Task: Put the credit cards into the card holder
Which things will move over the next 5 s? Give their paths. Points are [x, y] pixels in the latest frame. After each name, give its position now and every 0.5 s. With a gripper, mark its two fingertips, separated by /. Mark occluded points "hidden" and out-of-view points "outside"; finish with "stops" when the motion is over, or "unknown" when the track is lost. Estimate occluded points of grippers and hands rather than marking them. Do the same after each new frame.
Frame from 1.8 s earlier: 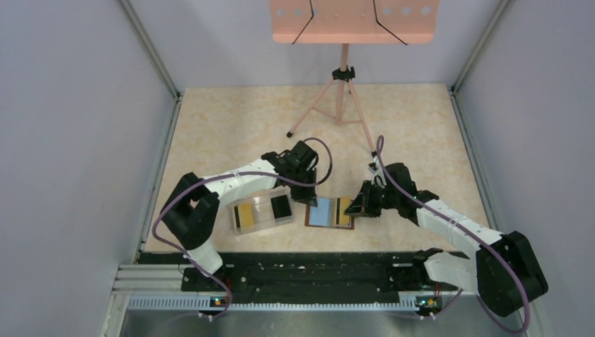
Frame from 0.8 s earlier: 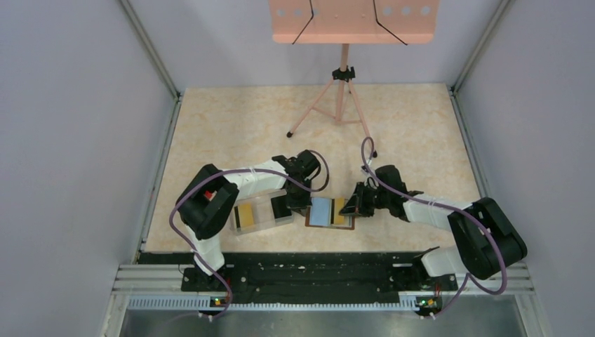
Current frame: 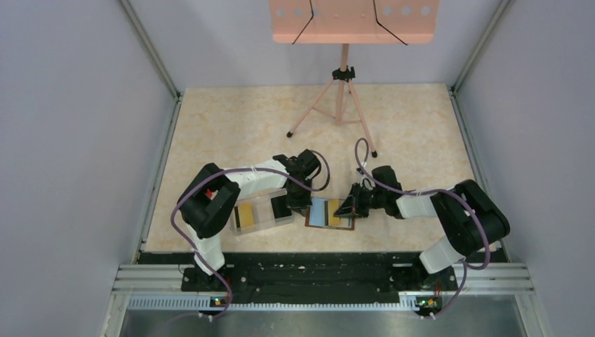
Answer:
brown leather card holder: [330, 213] [331, 212] [332, 212] [333, 211] [335, 211] [336, 211] [337, 211] [338, 209] stops

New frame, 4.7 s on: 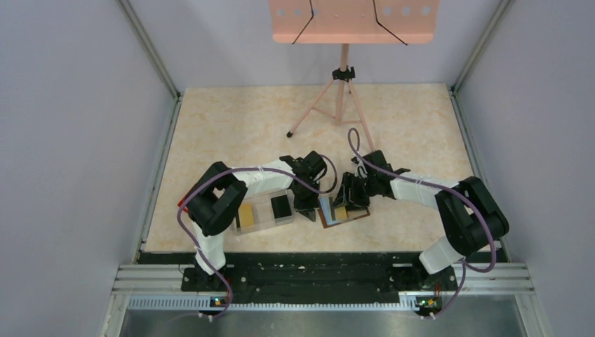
brown leather card holder: [343, 209] [340, 209] [337, 209] [337, 209] [337, 209] [340, 209] [345, 209] [333, 209] [322, 214] [332, 216] [333, 217]
gold credit card with black stripe: [340, 209] [335, 209] [330, 209] [330, 209] [330, 209] [333, 208] [338, 208] [326, 208] [311, 212] hidden hidden
robot's left gripper: [314, 219]/[314, 219] [313, 220]/[313, 220] [312, 214]/[316, 214] [304, 208]/[320, 204] [311, 210]/[325, 206] [322, 207]/[328, 205] [329, 204]/[329, 204] [314, 204]/[314, 204] [304, 207]/[304, 207] [327, 211]/[337, 210] [336, 216]/[348, 213]
robot's right gripper: [333, 207]/[343, 209] [326, 209]/[330, 210] [321, 208]/[333, 209] [334, 204]/[345, 206] [343, 211]/[344, 211] [342, 211]/[343, 211] [342, 212]/[343, 212] [347, 209]/[348, 209] [346, 212]/[349, 213] [346, 203]/[348, 204] [349, 201]/[357, 204]

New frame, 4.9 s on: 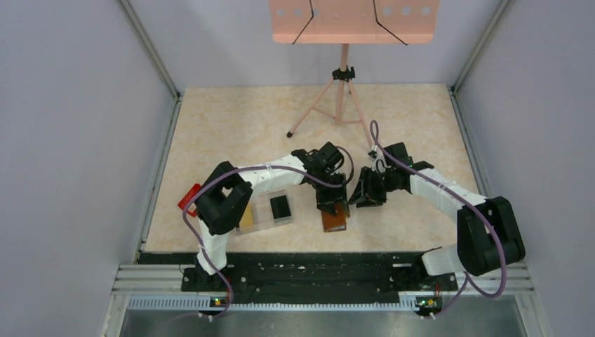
robot's left gripper: [336, 214]/[348, 211] [337, 222]/[339, 221] [322, 226]/[329, 226] [324, 228]/[324, 228] [330, 224]/[336, 224] [337, 225]/[339, 225] [333, 222]/[333, 222] [332, 220]/[332, 220] stops
robot's right gripper: [350, 202]/[356, 205] [344, 203]/[351, 207] [339, 225]/[343, 228] [338, 203]/[340, 204] [336, 213]/[338, 213] [337, 213]/[338, 213] [337, 213]/[338, 214] [337, 215]/[337, 215] [334, 220]/[334, 220] stops

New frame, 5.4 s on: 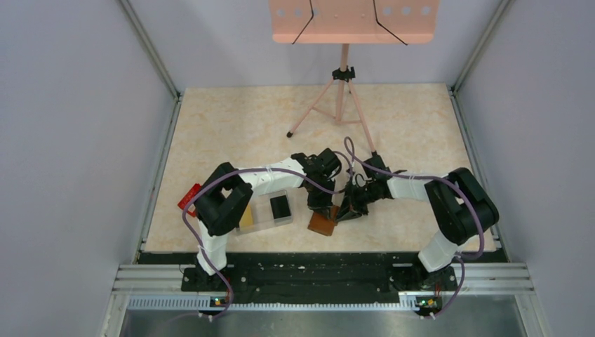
brown leather card holder: [323, 220] [320, 219] [318, 218] [316, 218] [315, 218] [315, 218] [314, 218] [314, 218] [314, 218] [311, 220] [307, 222]
robot's left gripper: [329, 218]/[329, 218] [325, 216]/[325, 216] [323, 214]/[323, 214] [320, 213]/[320, 213] [318, 212]/[318, 212] [318, 214]/[318, 214] [318, 215]/[318, 215] [318, 215]/[318, 215] [317, 215]/[317, 215] [315, 217]/[315, 217] [311, 219]/[311, 219]
robot's right gripper: [335, 220]/[335, 220] [331, 209]/[331, 209] [327, 210]/[327, 210] [324, 210]/[324, 210] [324, 209]/[324, 209] [321, 210]/[321, 210] [322, 218]/[322, 218] [322, 218]/[322, 218] [324, 214]/[324, 214] [321, 216]/[321, 216] [317, 219]/[317, 219]

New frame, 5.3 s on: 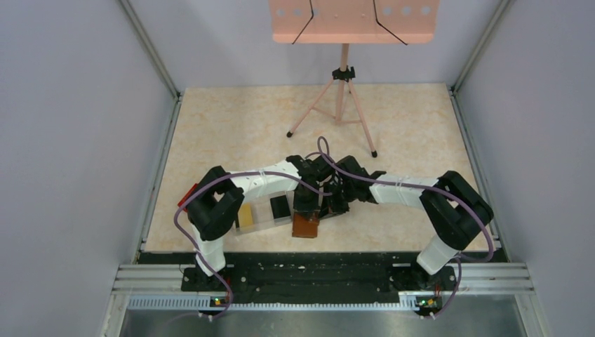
robot's left gripper: [308, 218]/[308, 218] [308, 218]/[308, 218] [309, 219]/[309, 219] [307, 222]/[307, 222] [308, 223]/[308, 223] [308, 223]/[308, 223] [302, 218]/[315, 217] [288, 186]/[306, 175] [242, 171]/[262, 161] [210, 176]/[235, 172] [206, 165]/[230, 162]
robot's right gripper: [318, 218]/[318, 218] [316, 217]/[316, 217] [313, 216]/[313, 216] [312, 220]/[312, 220] [311, 222]/[311, 222] [312, 223]/[312, 223] [316, 216]/[321, 216] [329, 181]/[344, 186] [356, 177]/[379, 182] [391, 176]/[417, 179] [402, 164]/[428, 169]

